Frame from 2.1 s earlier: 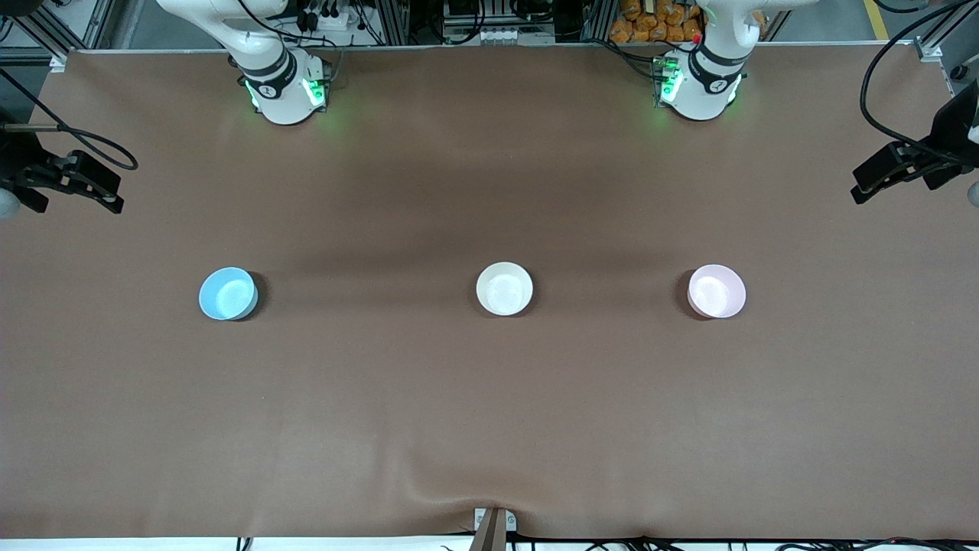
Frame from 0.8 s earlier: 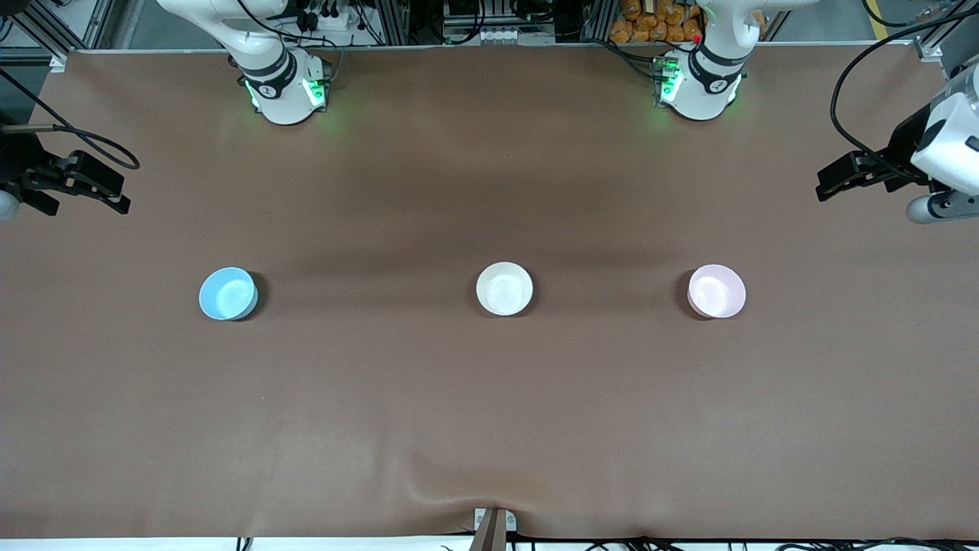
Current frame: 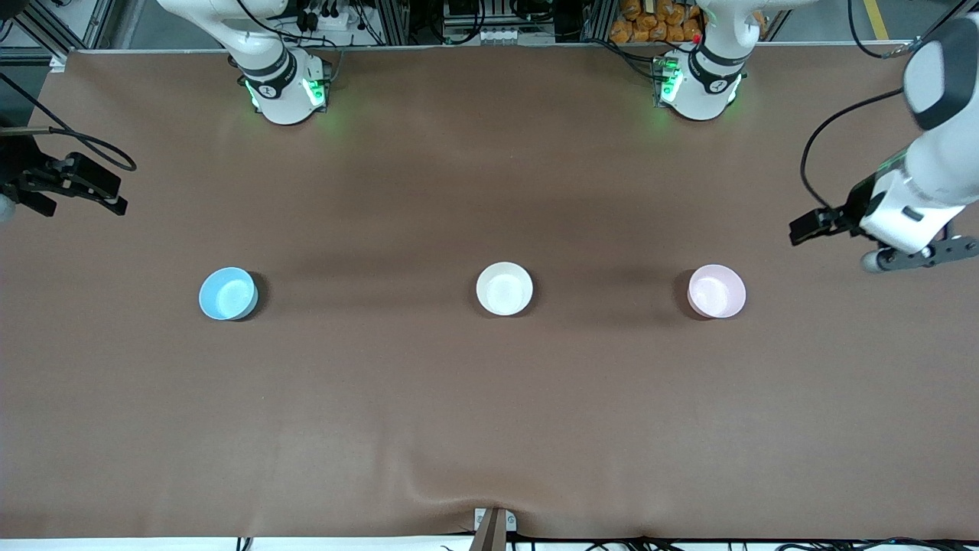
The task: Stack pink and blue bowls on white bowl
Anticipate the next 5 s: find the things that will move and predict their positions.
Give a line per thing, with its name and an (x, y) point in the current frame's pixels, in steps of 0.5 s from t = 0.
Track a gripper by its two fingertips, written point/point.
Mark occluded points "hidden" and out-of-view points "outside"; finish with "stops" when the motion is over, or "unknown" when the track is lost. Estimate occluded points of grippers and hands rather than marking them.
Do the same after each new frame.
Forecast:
pink bowl: (716, 291) (716, 291) (716, 291) (715, 293) (715, 294) (706, 296) (681, 297) (628, 291) (571, 296) (542, 291) (513, 286)
robot's left gripper: (795, 240)/(849, 231) (768, 278)/(814, 268) (743, 301)/(783, 292) (736, 302)/(765, 295) (730, 295)/(746, 292) (735, 295)/(737, 294) (707, 295)/(708, 295) (652, 291)/(654, 291) (592, 298)/(594, 298) (548, 296)/(550, 295) (532, 283)/(534, 283)

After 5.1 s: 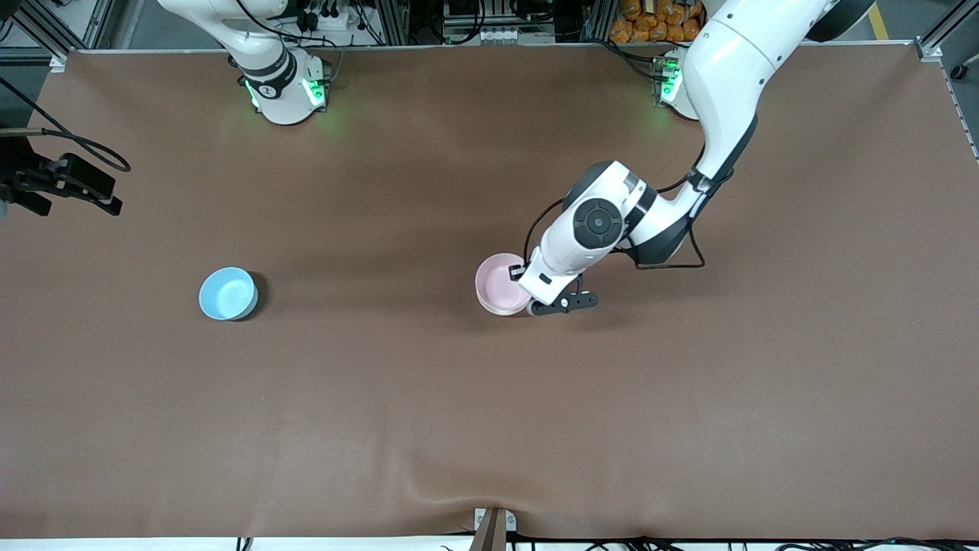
robot's left gripper: (530, 280)/(531, 280) (532, 280)/(533, 280) (531, 282)/(538, 281) (571, 310)/(609, 300) (691, 295)/(740, 274) (806, 288)/(861, 271) (851, 263)/(911, 247) (871, 253)/(935, 240) (858, 236)/(922, 224) stops
robot's right gripper: (51, 209)/(116, 209) (51, 209)/(116, 209) (51, 209)/(117, 209) (51, 209)/(116, 209) (53, 225)/(114, 227) (79, 261)/(129, 265) (131, 290)/(173, 289) (171, 295)/(197, 292) (187, 297)/(204, 295) (195, 297)/(204, 296) (202, 297)/(202, 296)

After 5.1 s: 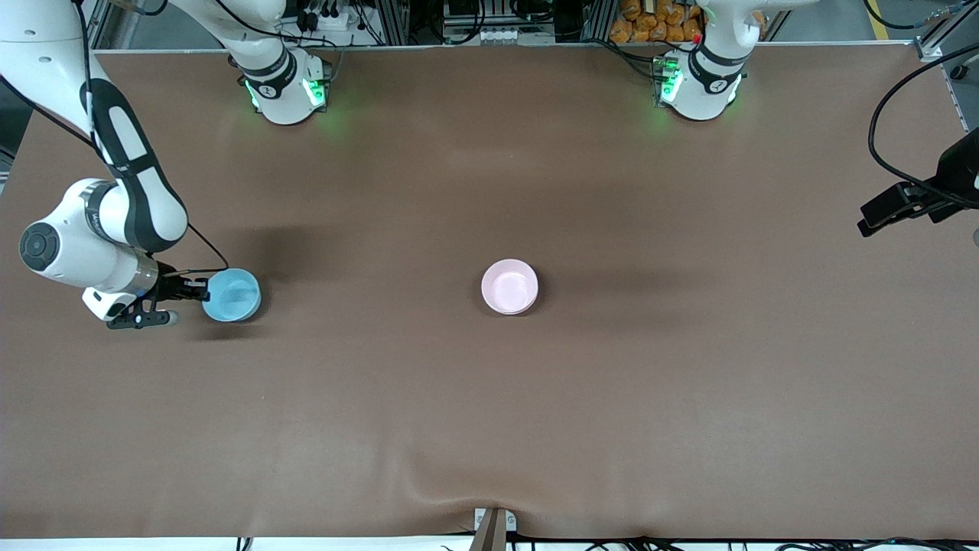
blue bowl: (231, 295) (268, 293) (360, 287) (448, 277) (483, 281) (509, 286) stops
robot's left gripper: (864, 232)/(927, 218) (865, 227)/(927, 214) (870, 221)/(933, 207) (864, 213)/(927, 199) (863, 212)/(926, 198) (864, 212)/(926, 198) (872, 211)/(931, 198) (871, 211)/(930, 198) (855, 213)/(915, 201) (779, 239)/(838, 235) (725, 281)/(780, 280)
robot's right gripper: (204, 296)/(204, 296) (227, 293)/(228, 293) (334, 284)/(334, 284) (439, 259)/(440, 259) (475, 270)/(475, 270) (486, 272)/(487, 272) (483, 277)/(484, 277) (476, 276)/(487, 282) (428, 284)/(463, 307) (303, 319)/(345, 342) (162, 295)/(211, 312)

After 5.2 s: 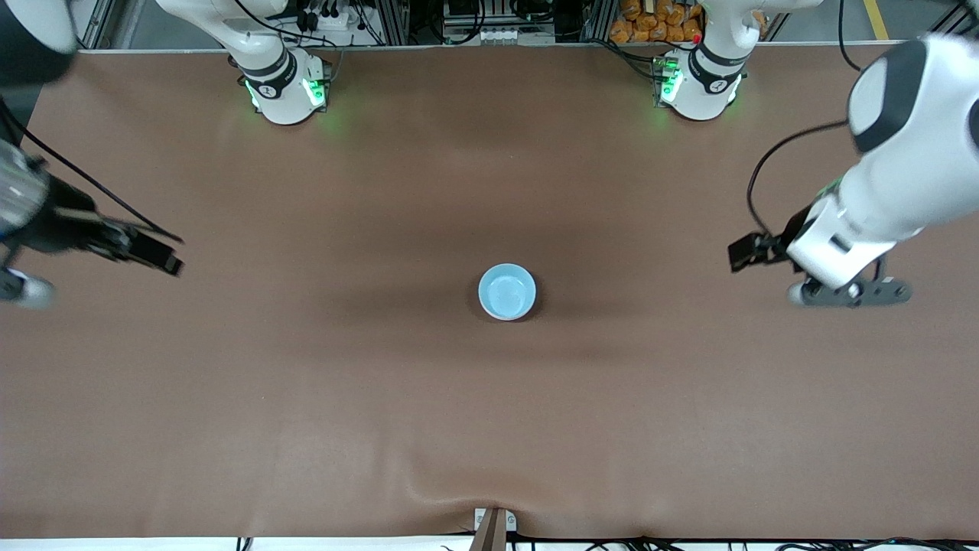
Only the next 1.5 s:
robot's left gripper: (736, 267)/(793, 266) (775, 197)/(837, 194) (794, 190)/(857, 186) (802, 191)/(865, 188)
robot's right gripper: (120, 254)/(174, 267) (87, 209)/(148, 218) (78, 207)/(142, 211) (67, 204)/(134, 206)

